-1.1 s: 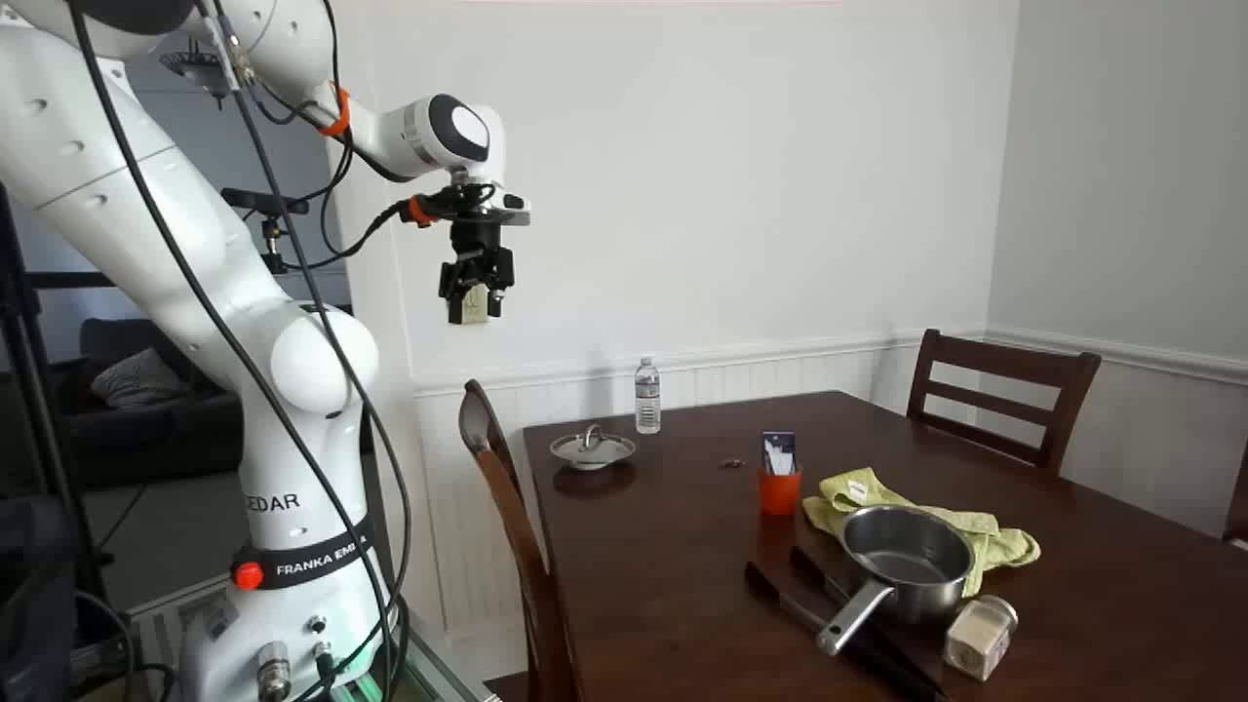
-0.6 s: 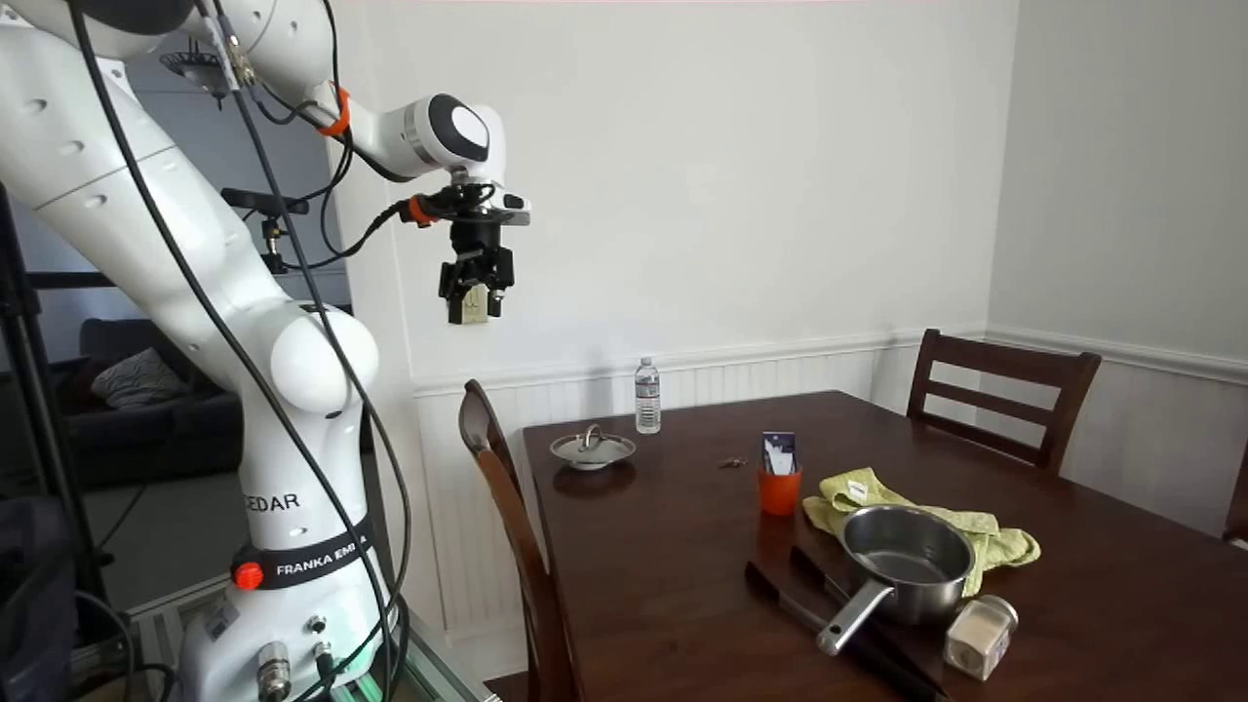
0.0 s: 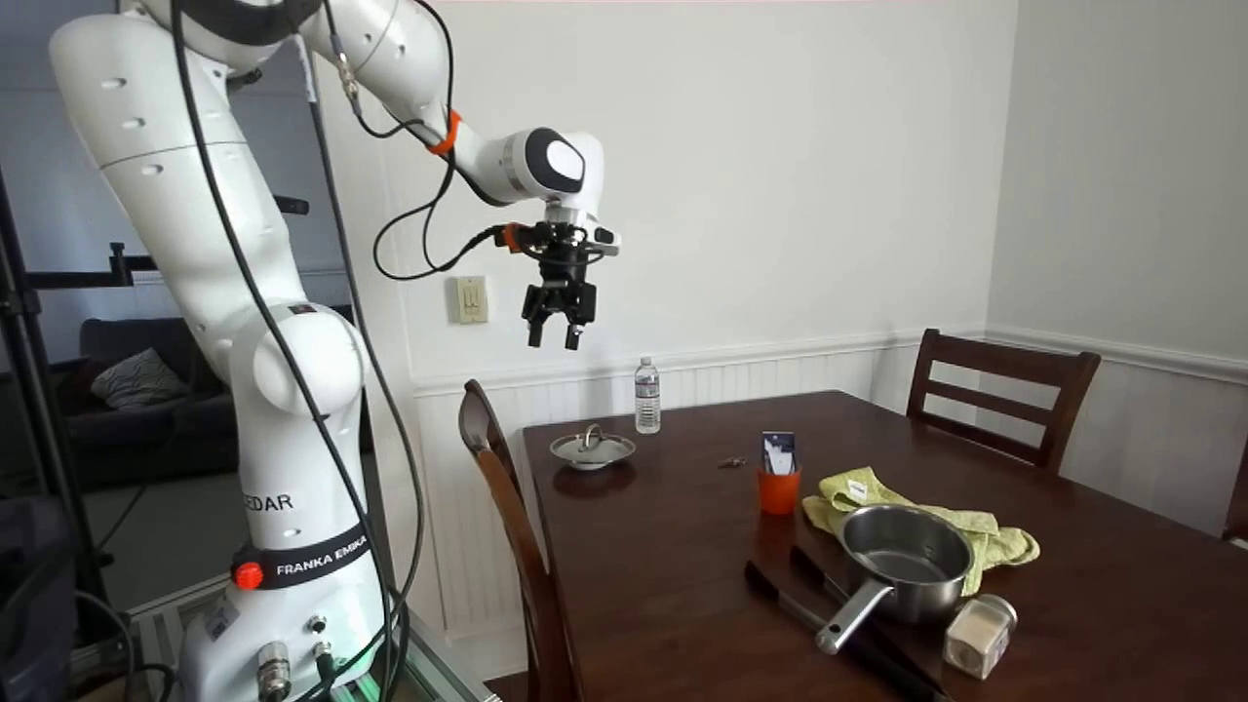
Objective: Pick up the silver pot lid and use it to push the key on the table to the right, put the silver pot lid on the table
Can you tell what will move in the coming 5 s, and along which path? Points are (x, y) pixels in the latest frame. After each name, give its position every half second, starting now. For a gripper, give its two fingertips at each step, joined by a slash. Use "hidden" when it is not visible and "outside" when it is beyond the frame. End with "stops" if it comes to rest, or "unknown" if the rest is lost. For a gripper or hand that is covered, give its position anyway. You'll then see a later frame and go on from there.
silver pot lid: (593, 447) (593, 447) (593, 447) (593, 447) (593, 447) (593, 447) (593, 447) (592, 446) (592, 437) (629, 380) (669, 382)
gripper: (572, 349)/(538, 348) (559, 374)/(528, 372) (566, 383)/(537, 379) (603, 393)/(574, 383) (609, 412)/(582, 400) (604, 425)/(578, 416) (601, 431)/(576, 421) (597, 432)/(584, 428) (589, 427)/(584, 426) (632, 364)/(628, 363) (669, 368)/(665, 366)

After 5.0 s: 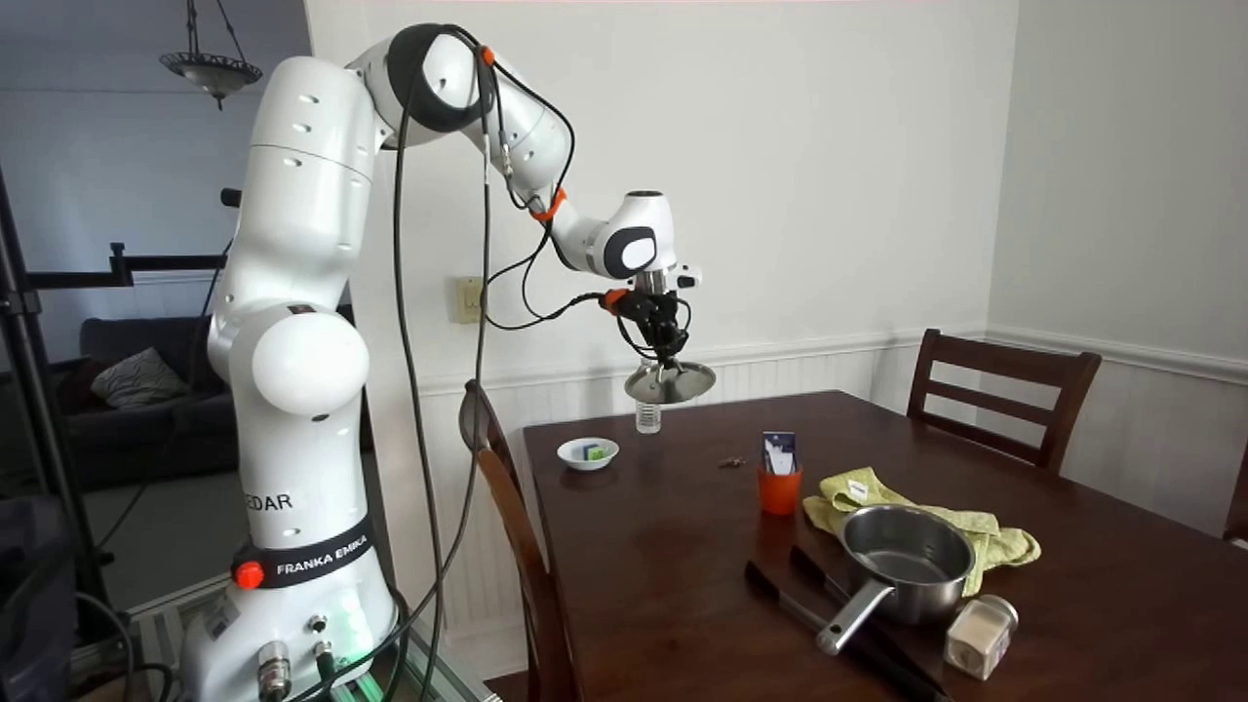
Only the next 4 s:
silver pot lid: (669, 382) (707, 398) (712, 408) (711, 412) (716, 427) (726, 441) (731, 448) (726, 446) (721, 445)
small metal key: (731, 464) (731, 464) (731, 464) (731, 464) (731, 464) (739, 467) (750, 472) stops
gripper: (669, 368)/(665, 366) (713, 389)/(709, 386) (711, 394)/(708, 392) (705, 401)/(702, 398) (714, 415)/(712, 412) (721, 426)/(719, 423) (750, 440)/(748, 437) (745, 423)/(743, 421) (721, 424)/(720, 421)

